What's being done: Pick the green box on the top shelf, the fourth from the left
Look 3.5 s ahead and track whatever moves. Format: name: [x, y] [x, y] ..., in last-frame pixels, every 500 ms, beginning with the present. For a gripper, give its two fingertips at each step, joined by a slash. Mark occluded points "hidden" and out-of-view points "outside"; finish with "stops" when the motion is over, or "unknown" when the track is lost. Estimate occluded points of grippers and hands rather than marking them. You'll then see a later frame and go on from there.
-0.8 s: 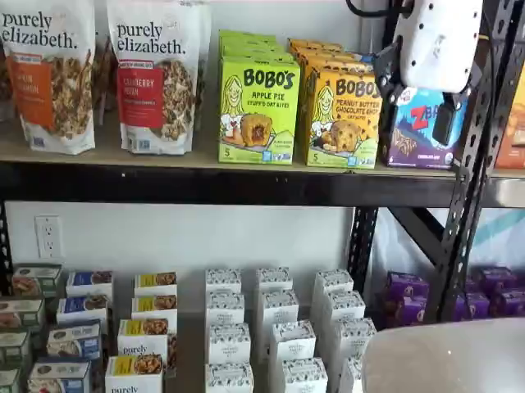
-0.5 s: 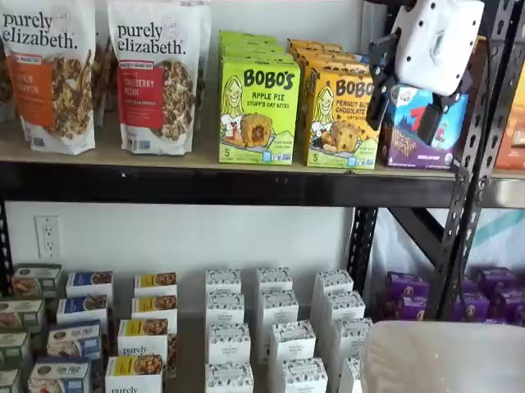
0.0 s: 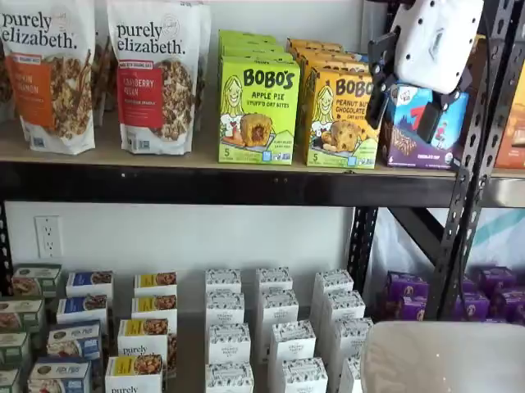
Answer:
white robot gripper with black fingers: [373, 128]/[426, 142] [359, 118]/[411, 132] [346, 108]/[397, 122] [329, 92]/[381, 106] [305, 73]/[356, 87] [287, 64]/[337, 79] [279, 60]/[329, 75] [278, 59]/[328, 73]

